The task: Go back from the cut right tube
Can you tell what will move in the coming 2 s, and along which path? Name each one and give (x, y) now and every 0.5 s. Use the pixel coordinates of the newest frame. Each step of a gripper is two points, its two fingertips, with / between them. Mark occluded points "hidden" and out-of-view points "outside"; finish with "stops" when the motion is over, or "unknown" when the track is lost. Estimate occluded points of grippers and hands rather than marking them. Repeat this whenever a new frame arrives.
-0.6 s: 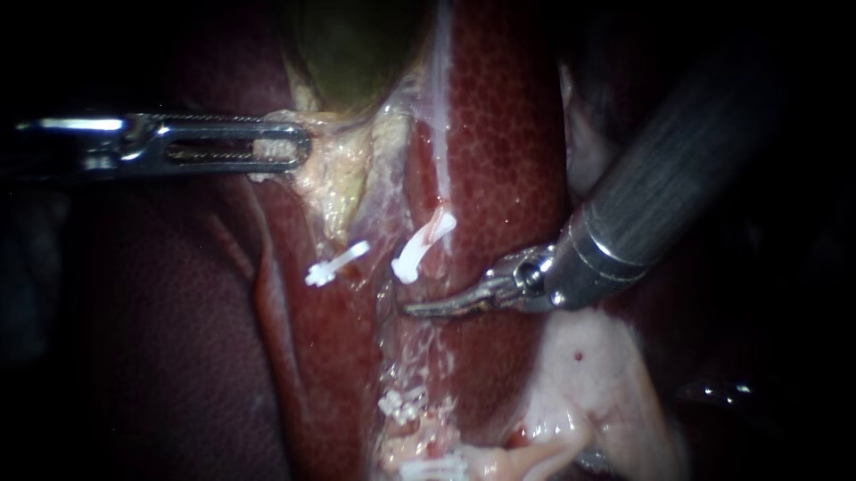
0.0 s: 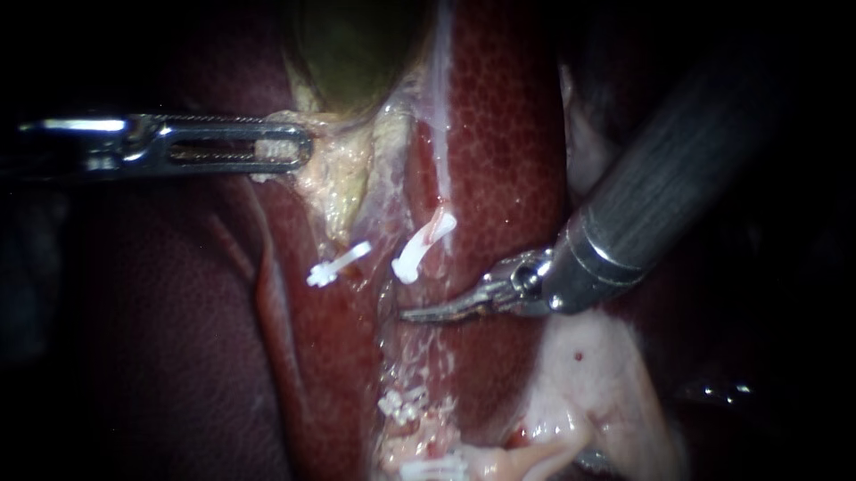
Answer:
white surgical clip: (337, 263) (337, 263) (337, 263) (354, 268) (372, 272)
left gripper: (313, 140)/(310, 152) (313, 141)/(310, 153) (312, 142)/(309, 154) (328, 157)/(325, 173) (345, 173)/(340, 193)
right gripper: (400, 314)/(403, 317) (411, 330)/(410, 352) (453, 303)/(467, 354) (476, 280)/(489, 338) (498, 258)/(510, 323)

